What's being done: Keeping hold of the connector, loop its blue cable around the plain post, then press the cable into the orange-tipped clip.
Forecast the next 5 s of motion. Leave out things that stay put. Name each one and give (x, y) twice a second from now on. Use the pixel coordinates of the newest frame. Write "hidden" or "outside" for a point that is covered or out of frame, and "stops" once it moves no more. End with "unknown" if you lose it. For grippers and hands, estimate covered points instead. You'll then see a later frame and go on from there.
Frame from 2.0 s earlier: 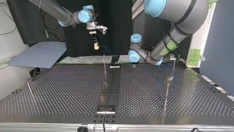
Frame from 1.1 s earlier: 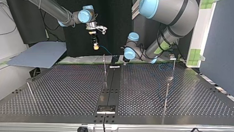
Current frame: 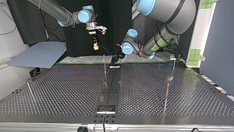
robot's left gripper: (119, 60) (119, 60) (119, 58) (116, 56) (116, 56) (117, 54) (117, 55) (119, 58) (120, 58) (118, 58) (115, 58)

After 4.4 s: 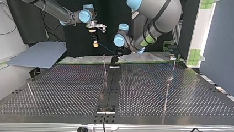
robot's left gripper: (119, 58) (116, 58) (115, 58) (117, 58) (118, 58) (119, 58) (120, 58) (118, 57) (116, 55) (114, 54) (112, 54)
robot's right gripper: (96, 45) (96, 45) (97, 45) (98, 45) (100, 44) (102, 44) (101, 44) (98, 44) (95, 44) (92, 45) (90, 46)

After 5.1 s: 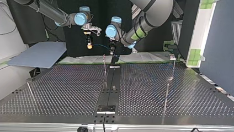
robot's left gripper: (112, 54) (112, 54) (111, 56) (112, 58) stops
robot's right gripper: (90, 46) (90, 47) (86, 49) (83, 50) stops

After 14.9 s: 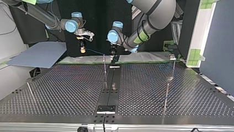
robot's left gripper: (112, 58) (112, 58) (112, 58) (112, 58) (112, 58) (112, 58) (114, 58) (115, 59) (116, 59) stops

